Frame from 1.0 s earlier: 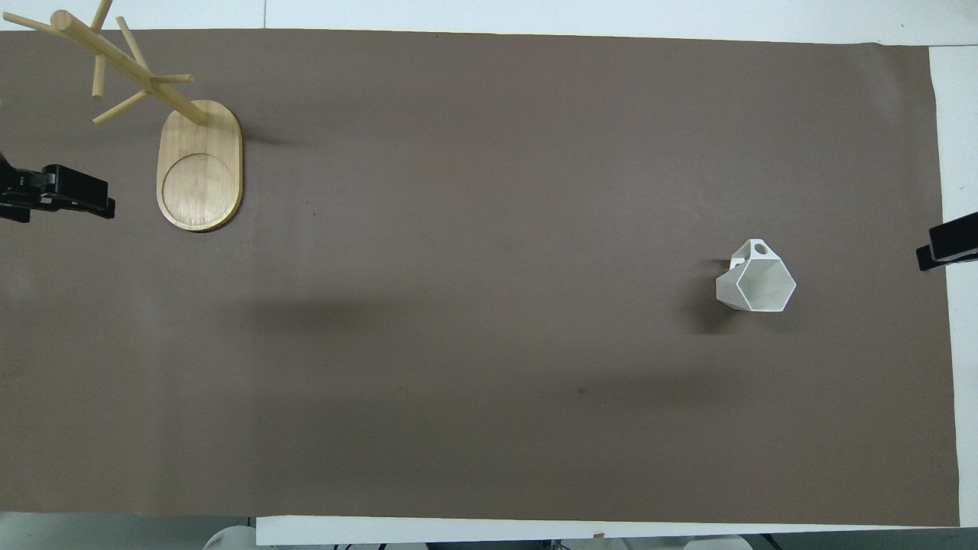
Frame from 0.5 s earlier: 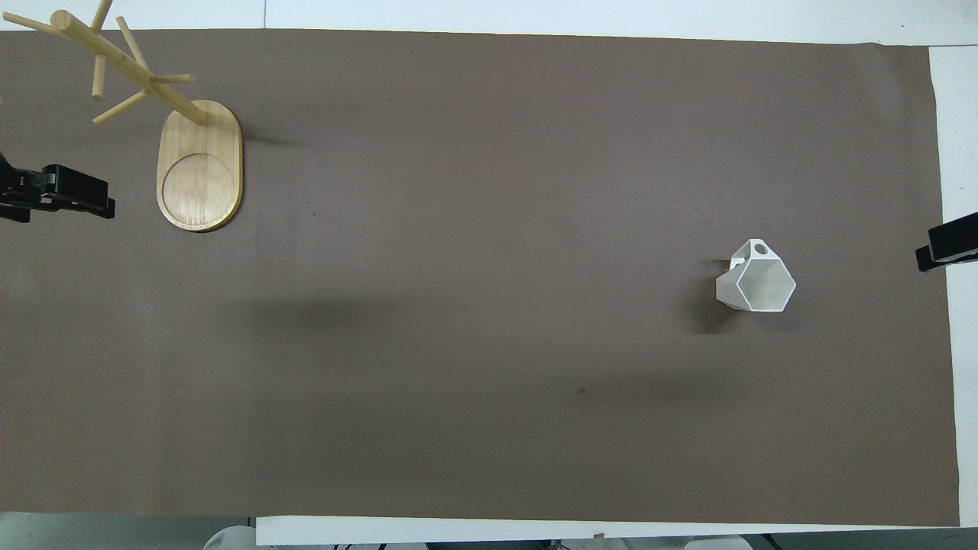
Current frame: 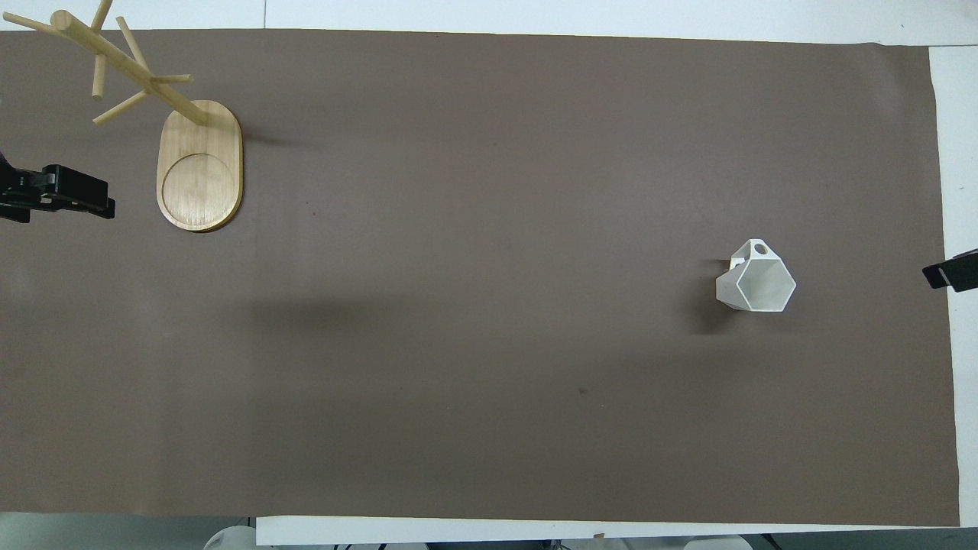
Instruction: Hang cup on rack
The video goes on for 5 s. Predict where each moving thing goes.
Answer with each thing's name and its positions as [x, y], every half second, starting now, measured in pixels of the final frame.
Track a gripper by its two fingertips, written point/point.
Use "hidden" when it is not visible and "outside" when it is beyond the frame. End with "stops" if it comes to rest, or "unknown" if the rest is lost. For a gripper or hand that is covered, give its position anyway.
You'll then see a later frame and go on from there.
white hexagonal cup: [756, 278] [756, 278] [756, 278] [756, 278] [756, 278] [756, 278] [756, 278] [751, 278] [707, 265] [581, 227] [484, 226]
robot's left gripper: [104, 208]/[25, 213] [104, 208]/[25, 213] [104, 208]/[25, 213] [104, 208]/[25, 213] [104, 208]/[25, 213] [104, 208]/[25, 213] [108, 209]/[28, 213] [130, 211]/[51, 212] [168, 208]/[89, 217] [352, 176]/[286, 204] [422, 173]/[359, 207]
robot's right gripper: outside/[932, 276] [962, 206]/[948, 260] [877, 235]/[888, 291] [801, 265]/[813, 319] [777, 260]/[785, 315] [762, 254]/[769, 309] [748, 257]/[756, 312] [735, 264]/[744, 319] [692, 258]/[702, 304] [537, 212]/[541, 263] [471, 214]/[466, 268]

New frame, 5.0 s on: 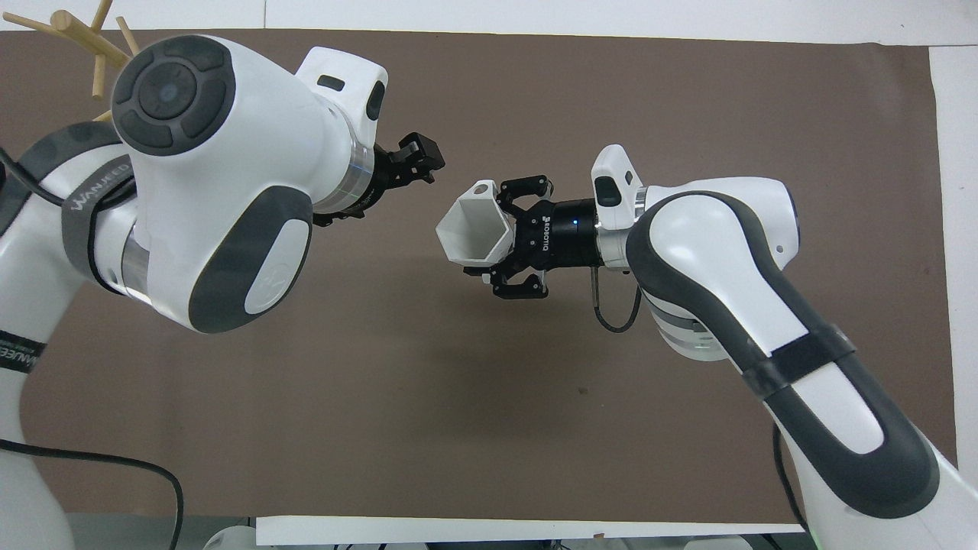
white hexagonal cup: [475, 226] [472, 229] [475, 229] [469, 224] [424, 183] [327, 78] [262, 73] [247, 102] [221, 109] [200, 110] [186, 113]
robot's left gripper: [423, 173]/[360, 207] [461, 219]/[399, 250] [447, 243]/[437, 248] [445, 242]/[442, 244] [391, 199]/[388, 200] [302, 102]/[301, 105] [243, 101]/[243, 104] [226, 130]/[226, 133] [188, 129]/[187, 132] [176, 129]/[174, 140] [146, 138]/[126, 191]
robot's right gripper: [469, 214]/[465, 268] [466, 216]/[460, 269] [468, 217]/[462, 270] [477, 208]/[470, 271] [627, 201]/[631, 262] [760, 172]/[755, 233] [915, 147]/[872, 208] outside/[904, 248] outside/[916, 251] outside/[915, 259] outside/[921, 264]

